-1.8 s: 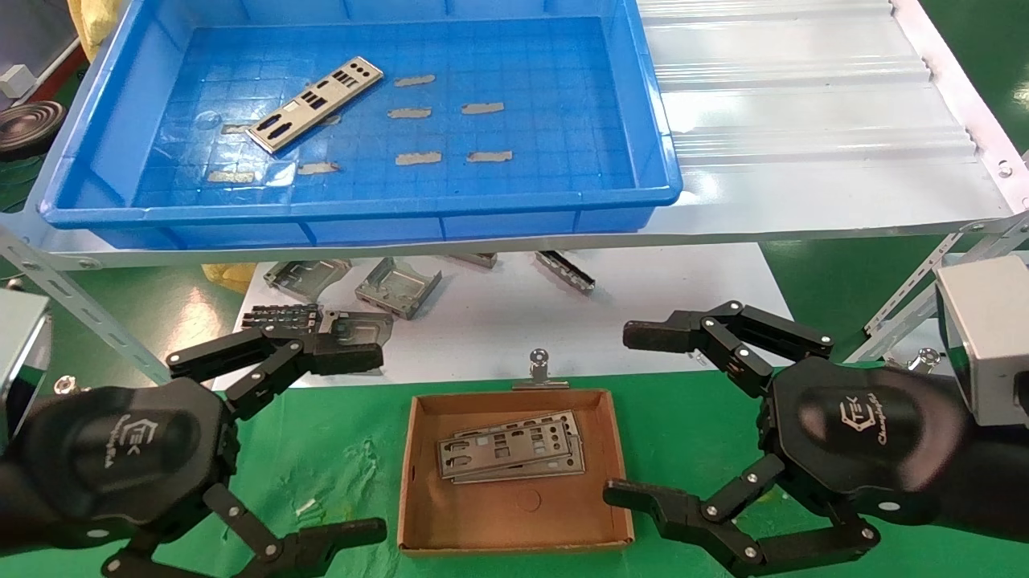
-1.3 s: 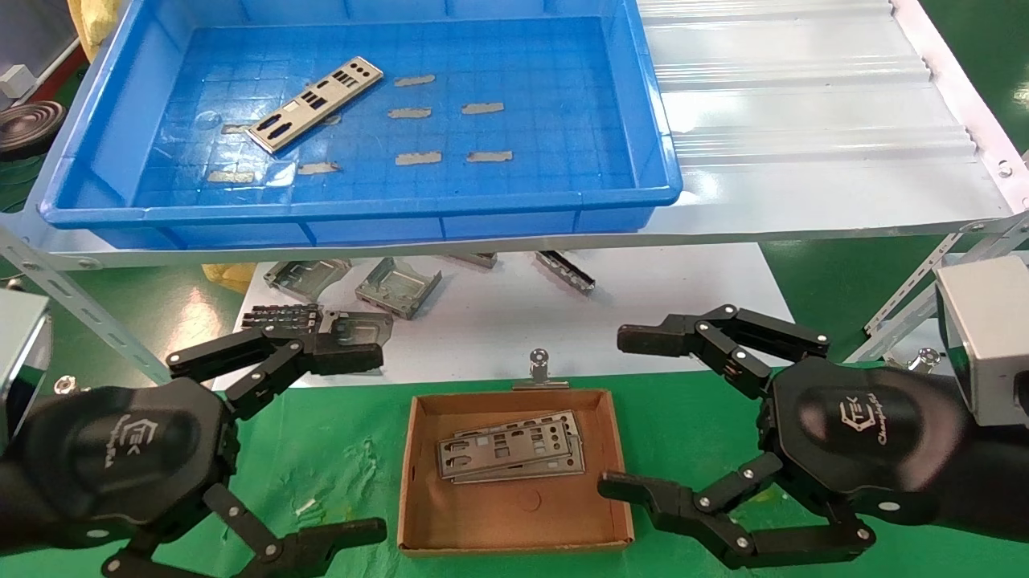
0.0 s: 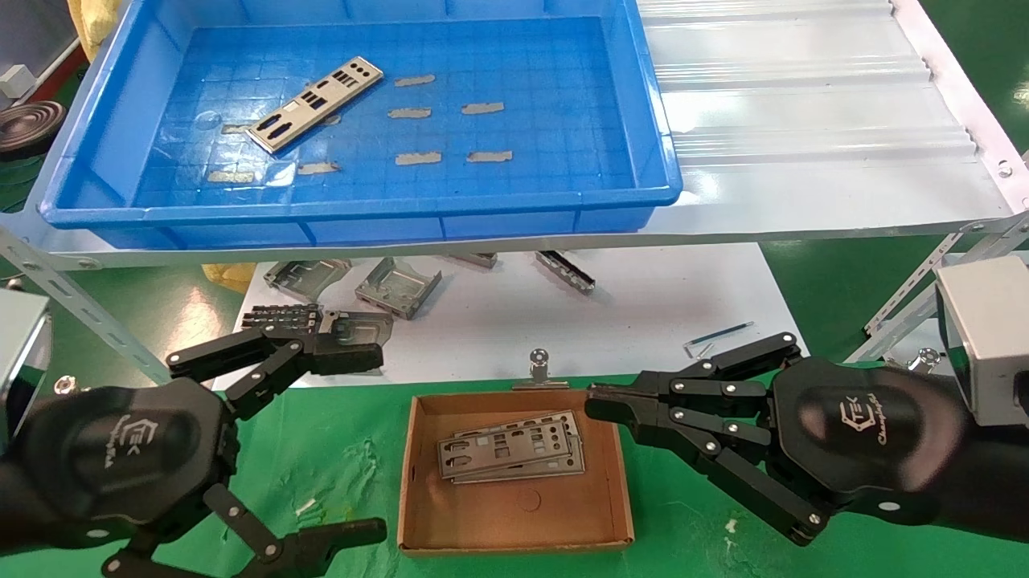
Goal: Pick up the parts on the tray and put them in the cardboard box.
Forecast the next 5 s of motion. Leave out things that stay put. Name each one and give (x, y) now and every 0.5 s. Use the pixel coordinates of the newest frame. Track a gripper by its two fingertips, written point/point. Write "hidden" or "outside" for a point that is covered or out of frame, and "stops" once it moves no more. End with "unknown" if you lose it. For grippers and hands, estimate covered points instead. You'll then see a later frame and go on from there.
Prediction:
silver metal I/O shield plate: (315, 104) (315, 104) (315, 104) (315, 104) (315, 104) (315, 104) (315, 104) (315, 104) (315, 104) (312, 95) (306, 71)
silver metal I/O shield plate: (315, 106) (315, 106) (315, 106) (315, 106) (315, 106) (315, 106) (315, 106) (315, 106) (315, 106) (315, 104) (307, 75)
robot's left gripper: (372, 516)/(372, 376) (370, 337)/(349, 237) (368, 113)/(325, 53) (358, 115)/(313, 66) (338, 97)/(286, 55) (343, 89)/(296, 53) (354, 103)/(307, 65) (356, 107)/(307, 68) (351, 99)/(313, 69) (348, 95)/(328, 79) (342, 67)/(324, 53)
robot's right gripper: (587, 413)/(588, 396) (587, 408)/(588, 401) (587, 408)/(588, 401) (587, 409)/(588, 400) (587, 423)/(591, 387) (596, 460)/(604, 358) (610, 488)/(619, 341) (615, 496)/(623, 337) stops

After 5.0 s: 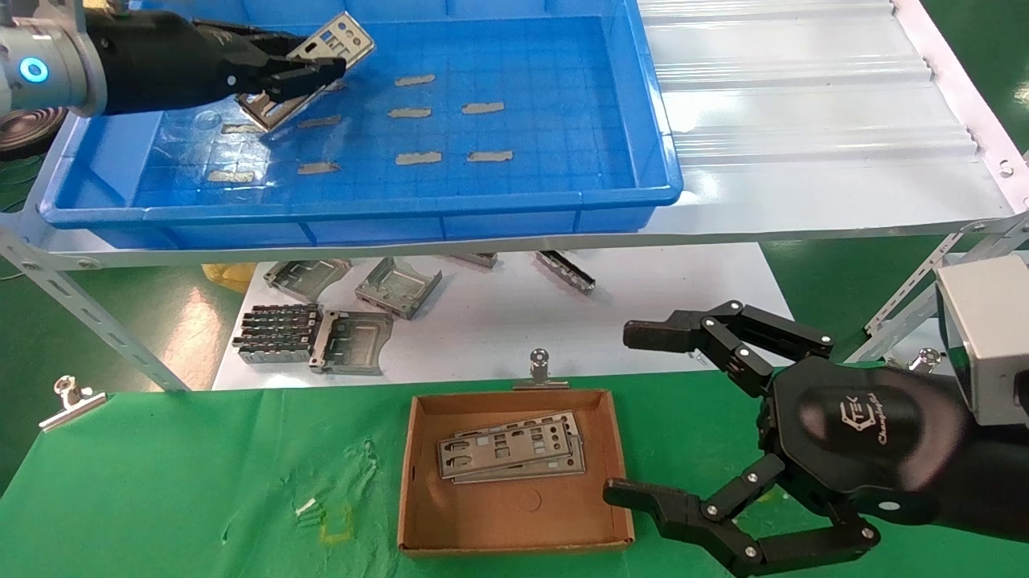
silver metal I/O shield plate: (306, 71) (318, 71) (325, 87) (328, 90) (330, 82) (329, 76) (334, 56) (364, 75) (399, 177) (446, 354) (499, 447)
silver metal I/O shield plate: (307, 75) (320, 75) (326, 91) (330, 95) stops
robot's left gripper: (342, 67)/(324, 53) (353, 70)/(335, 56) (359, 84)/(341, 71) (361, 88)/(343, 74) (363, 82)/(346, 67) (363, 74)/(346, 58) (367, 49)/(350, 33) (396, 54)/(383, 35) (424, 165)/(416, 140) (472, 364)/(469, 334) (522, 456)/(518, 431)

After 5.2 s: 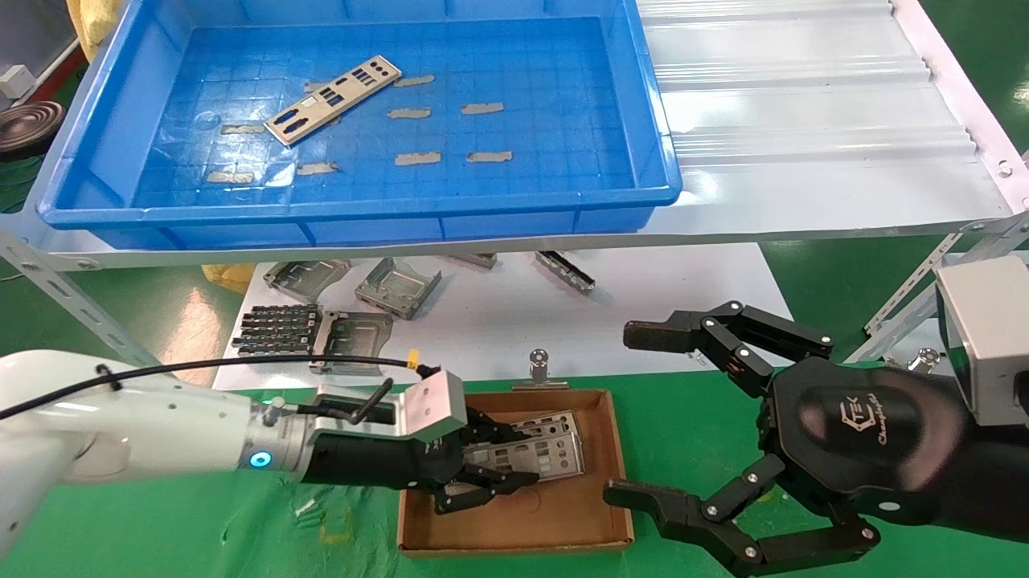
silver metal I/O shield plate: (511, 461) (502, 451) (502, 463) (502, 475) stops
robot's left gripper: (529, 463)/(525, 440) (527, 459)/(522, 435) (526, 446)/(517, 408) (510, 426)/(491, 372) (499, 419)/(478, 359) (468, 398)/(448, 333) (431, 397)/(413, 319) (395, 435)/(384, 332) (371, 521)/(371, 379) stops

